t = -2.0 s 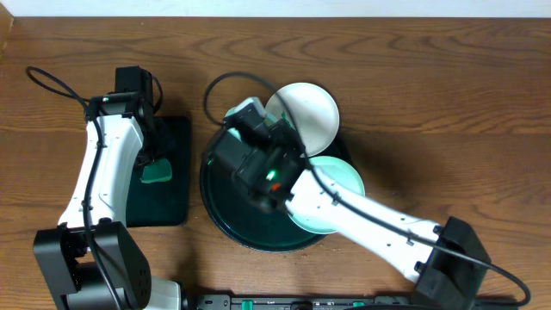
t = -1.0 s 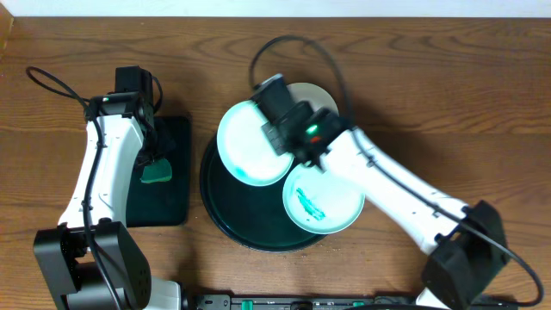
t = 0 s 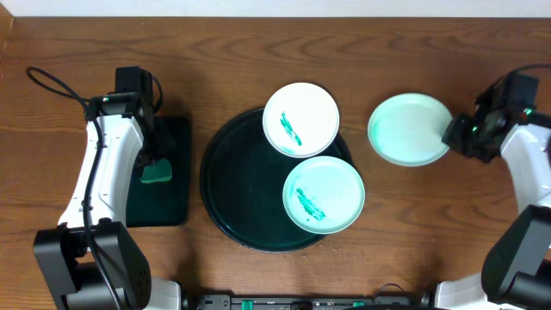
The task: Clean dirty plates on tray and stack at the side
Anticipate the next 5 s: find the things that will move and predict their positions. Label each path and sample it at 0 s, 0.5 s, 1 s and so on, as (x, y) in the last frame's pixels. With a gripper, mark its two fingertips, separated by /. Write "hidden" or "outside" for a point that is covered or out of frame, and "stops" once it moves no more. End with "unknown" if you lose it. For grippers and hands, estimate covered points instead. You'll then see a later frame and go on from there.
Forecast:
mint green plate: (410, 129) (399, 144) stops
mint green plate: (324, 195) (324, 195) (324, 195) (309, 193) (290, 190) (271, 188) (264, 193) (259, 190) stops
green sponge: (156, 164) (156, 164) (170, 151) (174, 147) (176, 145) stops
robot's left gripper: (150, 156)/(152, 155) (150, 156)/(152, 155) (165, 147)/(167, 146) (173, 143)/(175, 142) stops
robot's right gripper: (447, 143)/(447, 143) (433, 153)/(440, 157) (404, 147)/(418, 151) (354, 175)/(367, 172) (358, 183)/(358, 183) (310, 172)/(310, 172) (301, 186)/(301, 186) (288, 175)/(302, 174) (284, 167)/(289, 165) (282, 167)/(288, 165) (291, 175)/(291, 175)

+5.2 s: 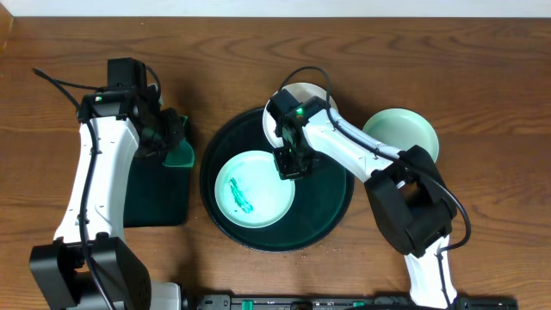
mint green plate: (255, 189) (253, 187) (253, 187) (253, 187) (253, 187) (253, 186) (252, 186) (252, 186) (252, 186) (252, 185) (257, 176)
green sponge: (178, 142) (210, 161) (233, 179) (248, 188) (245, 190) (245, 183) (240, 180) (226, 182) (205, 171) (180, 169) (164, 168)
robot's left gripper: (174, 141)/(176, 140) (210, 161)/(212, 160) (229, 181)/(231, 181) (252, 191)/(254, 191) (245, 189)/(247, 189) (233, 184)/(235, 184) (252, 177)/(254, 177) (220, 185)/(222, 185) (192, 159)/(194, 158) (158, 161)/(160, 160) (157, 161)/(158, 160)
robot's right gripper: (292, 177)/(292, 177) (290, 175)/(290, 175) (290, 174)/(290, 174) (290, 174)/(290, 174) (290, 174)/(290, 174) (289, 174)/(289, 174) (290, 175)/(290, 175) (289, 175)/(289, 175) (289, 175)/(289, 175) (288, 175)/(288, 175) (285, 161)/(285, 161)

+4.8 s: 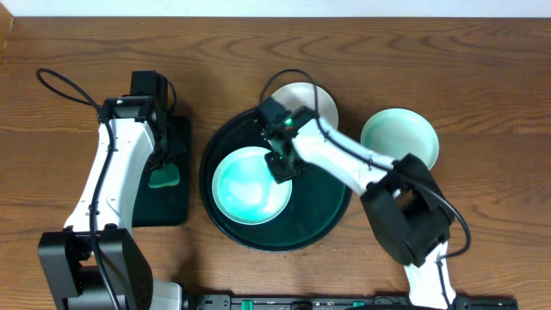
mint green plate: (251, 185) (264, 162) (273, 138) (271, 147) (302, 134) (396, 123) (399, 142) stops
white plate: (300, 120) (299, 119) (299, 119) (299, 119) (299, 119) (299, 119) (299, 119) (299, 119) (299, 119) (298, 121) (294, 132)
robot's right gripper: (288, 172)/(288, 172) (288, 145)/(288, 145) (292, 124)/(292, 124) (290, 137)/(290, 137) (347, 121)/(347, 121) (440, 134)/(440, 134) (433, 148)/(442, 152) (390, 103)/(405, 105) (330, 97)/(347, 92) (324, 103)/(327, 101) (324, 116)/(324, 116)

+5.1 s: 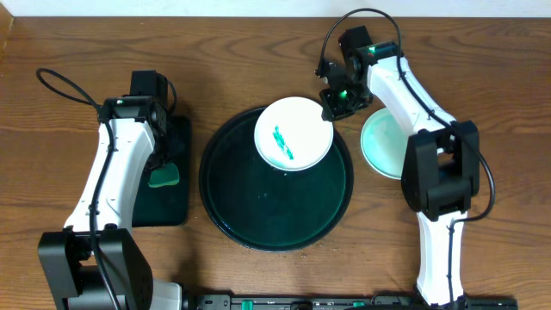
white plate: (294, 133) (276, 155) (271, 160) (270, 160) (270, 160) (270, 160) (269, 160) (269, 160) (269, 160) (268, 159) (275, 150)
green sponge: (164, 168) (166, 166) (205, 151) (240, 154) (264, 164) (256, 163) (251, 161) (257, 159) (217, 156) (174, 158) (166, 160)
robot's left gripper: (157, 160)/(158, 159) (157, 159)/(159, 158) (196, 145)/(198, 145) (245, 152)/(246, 152) (276, 161)/(277, 161) (251, 158)/(252, 158) (248, 161)/(250, 161) (255, 155)/(256, 154) (211, 149)/(213, 149) (166, 152)/(167, 151) (157, 153)/(159, 152)
robot's right gripper: (324, 119)/(324, 119) (311, 151)/(311, 151) (306, 157)/(306, 157) (306, 157)/(306, 157) (306, 157)/(306, 157) (306, 157)/(306, 157) (305, 157)/(305, 157) (305, 157)/(305, 157) (305, 157)/(305, 157) (304, 155)/(304, 155) (305, 131)/(305, 131)

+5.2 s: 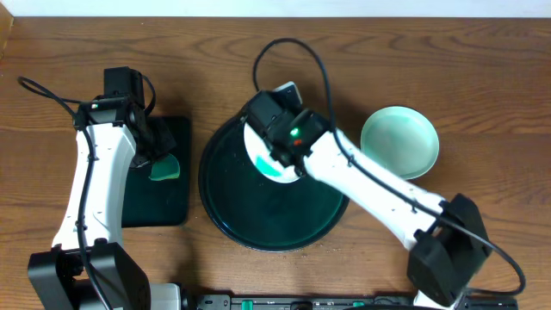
white plate: (278, 146) (277, 137) (301, 129) (336, 120) (371, 114) (395, 136) (398, 140) stops
green sponge: (164, 160) (164, 160) (162, 159) (157, 158) (153, 156) (152, 152) (152, 153) (155, 156) (163, 163) stops
robot's left gripper: (157, 153)/(159, 152) (157, 153)/(159, 152) (157, 153)/(159, 152) (157, 154)/(159, 153) (150, 148)/(151, 148) (149, 144)/(150, 144) (149, 144)/(150, 144) (151, 147)/(153, 147) (152, 161)/(176, 156) (134, 137)/(165, 129) (134, 137)/(166, 129)
robot's right gripper: (307, 127)/(307, 127) (297, 126)/(297, 126) (297, 129)/(297, 129) (324, 117)/(324, 117) (421, 122)/(421, 122) (434, 148)/(434, 148) (434, 153)/(439, 156) (413, 116)/(431, 122) (381, 116)/(404, 120) (379, 103)/(421, 106) (412, 86)/(466, 86)

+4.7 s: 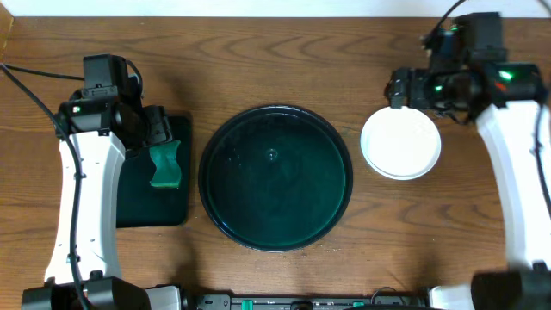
robot's right gripper: (388, 89)/(434, 91) (417, 90)/(473, 89) (427, 83)/(486, 83) (428, 138)/(487, 135) (411, 170)/(461, 168) (405, 176)/(452, 175) stops

